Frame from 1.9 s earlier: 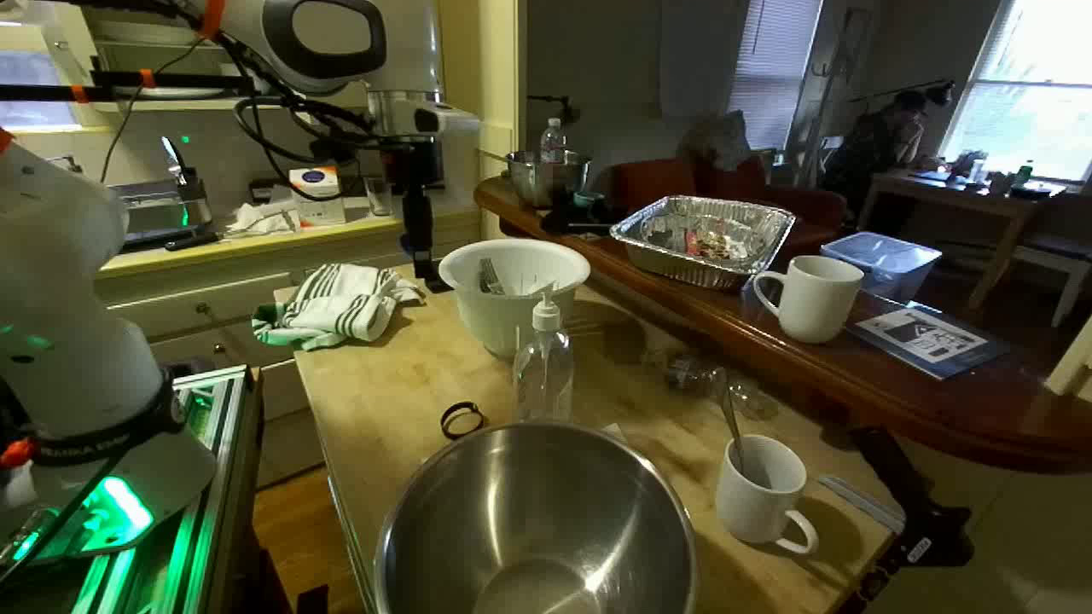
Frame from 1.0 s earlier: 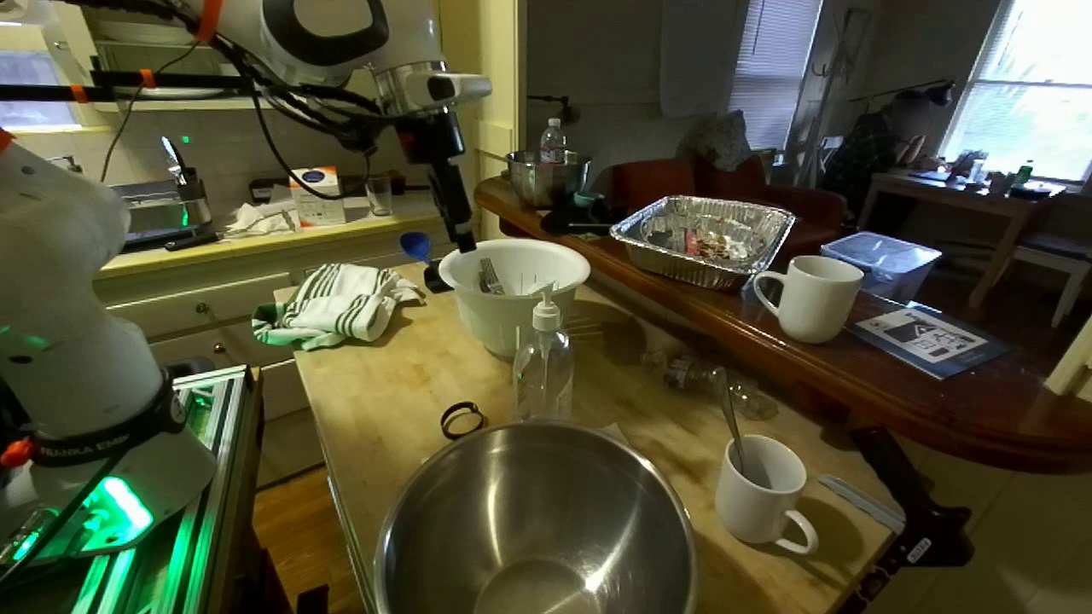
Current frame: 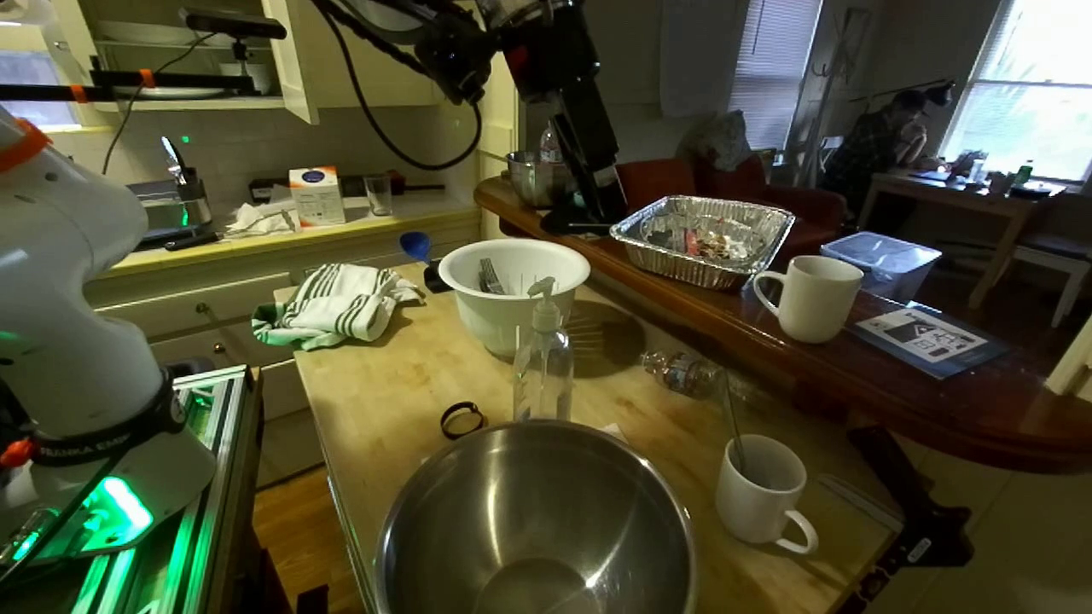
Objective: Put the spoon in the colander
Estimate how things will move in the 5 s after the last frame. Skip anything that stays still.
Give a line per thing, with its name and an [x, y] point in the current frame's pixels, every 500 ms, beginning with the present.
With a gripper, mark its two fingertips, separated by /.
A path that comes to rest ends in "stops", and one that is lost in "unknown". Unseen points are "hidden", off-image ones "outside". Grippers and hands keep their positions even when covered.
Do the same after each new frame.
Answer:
gripper: [617, 212]/[598, 210] [669, 226]/[630, 230] [746, 296]/[681, 296] [762, 298]/[700, 300] [740, 351]/[683, 339] [754, 385]/[694, 368] [773, 392]/[711, 375] [777, 399]/[712, 382] [781, 403]/[714, 386] [785, 408]/[714, 391] [794, 407]/[721, 390]

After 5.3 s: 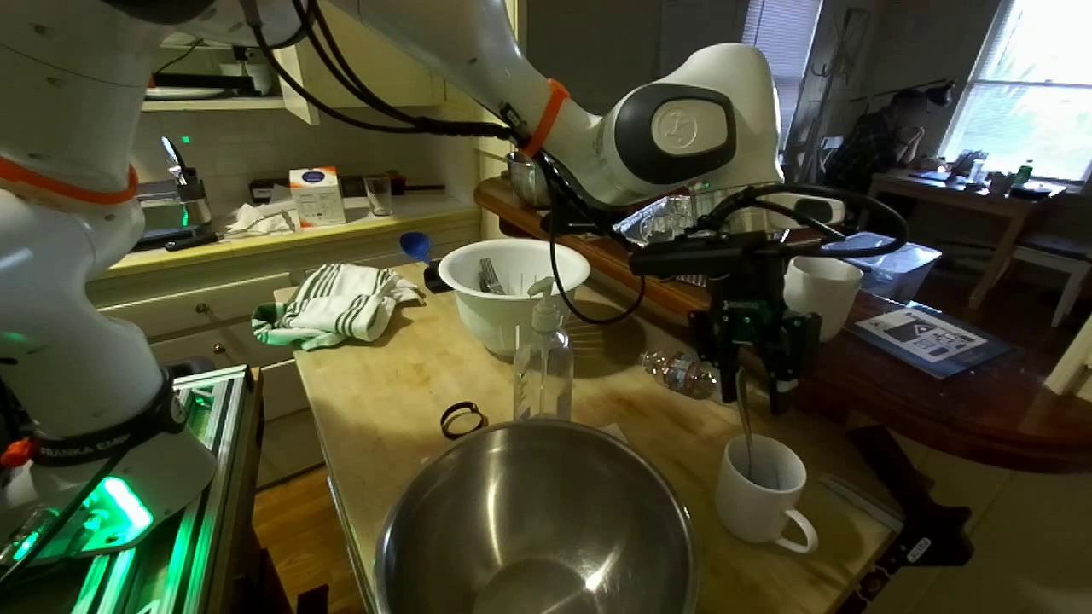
metal spoon: [747, 442] [747, 441] [746, 441] [746, 440] [746, 440] [746, 440] [746, 440] [750, 441] [766, 448] [780, 454] [793, 444]
white mug: [763, 491] [763, 491] [763, 491] [763, 491] [763, 491] [763, 491] [763, 491] [765, 494] [774, 506] [784, 517] [788, 521]
gripper: [781, 413]/[733, 402] [775, 403]/[770, 402] [780, 392]/[774, 391] [762, 363]/[715, 358] [738, 363]/[691, 351] [755, 388]/[714, 372] [778, 399]/[729, 382] [790, 404]/[737, 387] [779, 411]/[752, 402] [775, 402]/[771, 401] [788, 375]/[784, 374]

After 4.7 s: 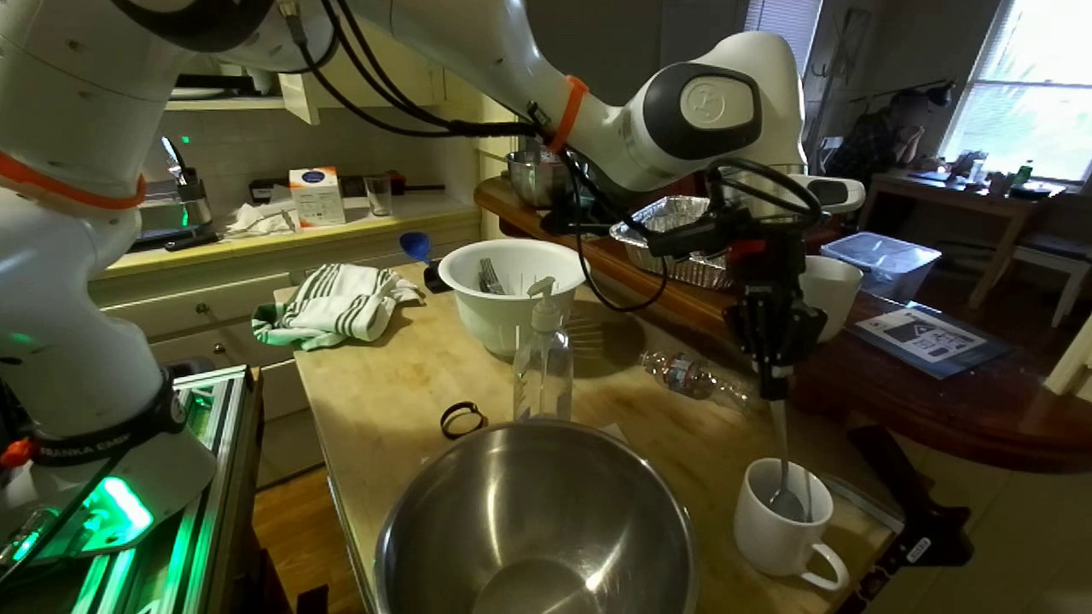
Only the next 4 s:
metal spoon: [783, 454] [796, 436] [780, 373] [682, 323] [585, 272] [508, 238] [515, 270] [519, 296] [519, 309]
gripper: [778, 400]/[774, 398] [788, 365]/[783, 364] [767, 301]/[762, 301] [671, 182]/[667, 183] [539, 150]/[536, 151] [498, 206]/[494, 206] [513, 260]/[510, 260] [523, 252]/[500, 251] [553, 199]/[505, 195]

